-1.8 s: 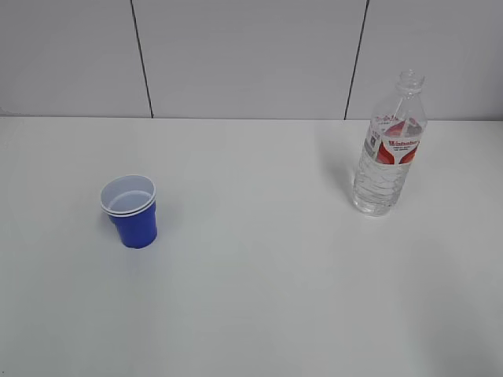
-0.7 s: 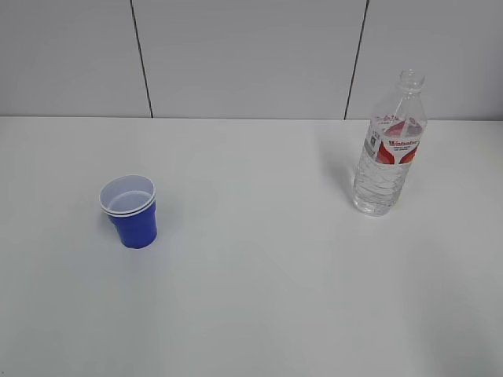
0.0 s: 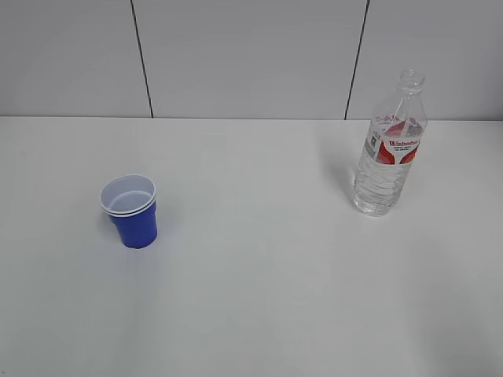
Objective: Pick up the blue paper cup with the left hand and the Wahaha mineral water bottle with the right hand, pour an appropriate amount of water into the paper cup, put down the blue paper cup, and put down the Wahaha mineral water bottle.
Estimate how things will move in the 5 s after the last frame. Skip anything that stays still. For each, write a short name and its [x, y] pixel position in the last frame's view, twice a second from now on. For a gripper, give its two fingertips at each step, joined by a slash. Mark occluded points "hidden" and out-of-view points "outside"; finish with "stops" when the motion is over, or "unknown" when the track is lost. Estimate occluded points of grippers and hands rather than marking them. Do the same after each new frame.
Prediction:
robot's left gripper: outside outside outside outside outside [22, 164]/[59, 169] [59, 214]/[99, 222] [80, 219]/[115, 233] [108, 232]/[141, 245] [122, 228]/[154, 241] [125, 214]/[157, 225]

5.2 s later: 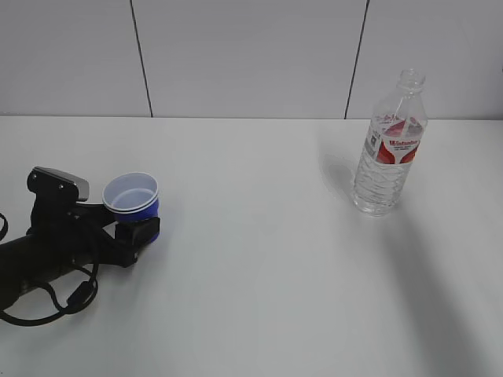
blue paper cup: [134, 209] [137, 208] [138, 207] [138, 206] [138, 204] [138, 182] [118, 152] [102, 128] [104, 139] stops
robot's left gripper: [125, 214]/[157, 225] [136, 213]/[166, 225] [137, 214]/[167, 224] [137, 213]/[167, 224] [141, 212]/[163, 220] [145, 187]/[167, 197] [125, 157]/[149, 174] [110, 133]/[136, 150] [111, 143]/[137, 161] stops
robot's right gripper: outside outside outside outside outside outside outside outside [444, 63]/[485, 52] [445, 114]/[486, 105] [400, 159]/[439, 147]

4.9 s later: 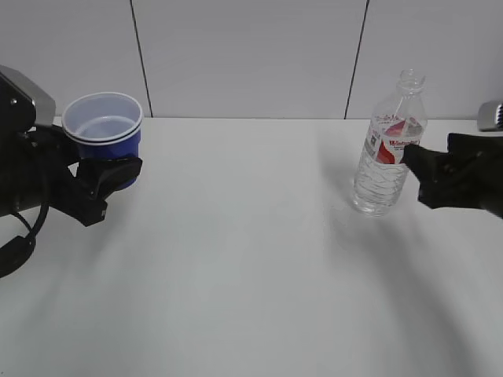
robot's right gripper: [408, 151]/[447, 138] [397, 165]/[437, 157] [384, 174]/[423, 166] [374, 181]/[411, 171] [374, 160]/[424, 151] [367, 157]/[415, 151] [363, 160]/[408, 155] [361, 150]/[403, 145] [358, 148]/[399, 143] [357, 151]/[396, 146] [363, 150]/[395, 147]

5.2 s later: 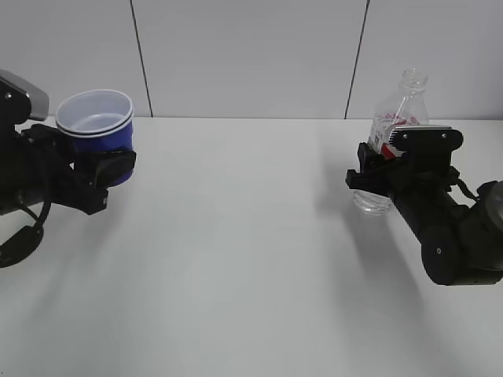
blue paper cup: [98, 138] [144, 163] [201, 171] [242, 169] [252, 161] [246, 161] [260, 169] [258, 164] [256, 160] [252, 157] [250, 155]
clear Wahaha water bottle: [393, 146] [399, 111] [393, 65] [370, 41] [351, 50] [344, 56] [340, 57] [338, 58] [336, 61] [336, 64] [336, 66]
robot's left gripper: [107, 144]/[133, 157] [149, 172]/[170, 183] [208, 176]/[224, 193] [257, 177]/[272, 195] [258, 168]/[273, 184] [253, 171]/[269, 182] [267, 177]/[281, 191] [265, 168]/[278, 184] [265, 169]/[278, 185] [262, 167]/[275, 181] [259, 162]/[273, 176]
robot's right gripper: [364, 150]/[395, 147] [373, 109]/[408, 105] [364, 68]/[399, 57] [346, 41]/[379, 18] [334, 64]/[360, 35] [331, 65]/[352, 33] [332, 66]/[351, 32] [333, 65]/[350, 30] [335, 66]/[348, 31] stops

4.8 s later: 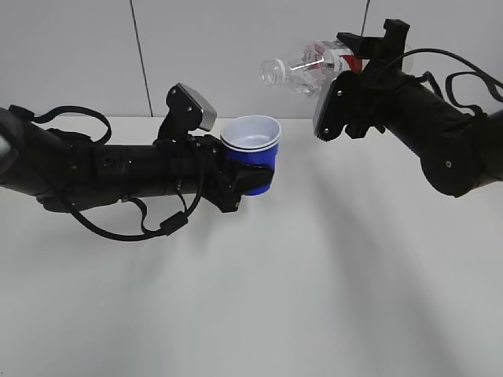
robot's right gripper: [336, 67]/[346, 33] [336, 68]/[343, 33] [333, 68]/[339, 34] [333, 68]/[338, 34] stops

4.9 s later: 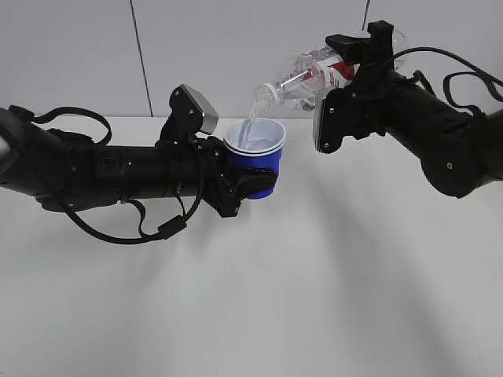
blue paper cup: [255, 158] [255, 158] [250, 152] [220, 131] [187, 118] [145, 123] [133, 138] [136, 156] [141, 177] [138, 179] [135, 177]
clear Wahaha water bottle: [332, 72] [335, 69] [355, 58] [383, 55] [404, 68] [412, 88] [409, 113] [405, 133] [401, 133] [400, 130] [400, 128]
robot's left gripper: [263, 165]/[277, 180] [263, 165]/[277, 180] [260, 161]/[275, 175] [226, 140]/[242, 148] [196, 124]/[215, 129] [145, 129]/[168, 132] [137, 147]/[159, 150] [139, 163]/[161, 167] [143, 190]/[163, 194] [139, 187]/[160, 189] [132, 188]/[163, 190]
robot's right gripper: [332, 70]/[335, 36] [330, 70]/[339, 35] [340, 69]/[365, 38] [359, 66]/[393, 48] [377, 78]/[414, 63] [381, 100]/[418, 87] [382, 123]/[418, 112] [373, 147]/[408, 136] [371, 143]/[405, 132] [371, 143]/[405, 132] [369, 138]/[403, 126]

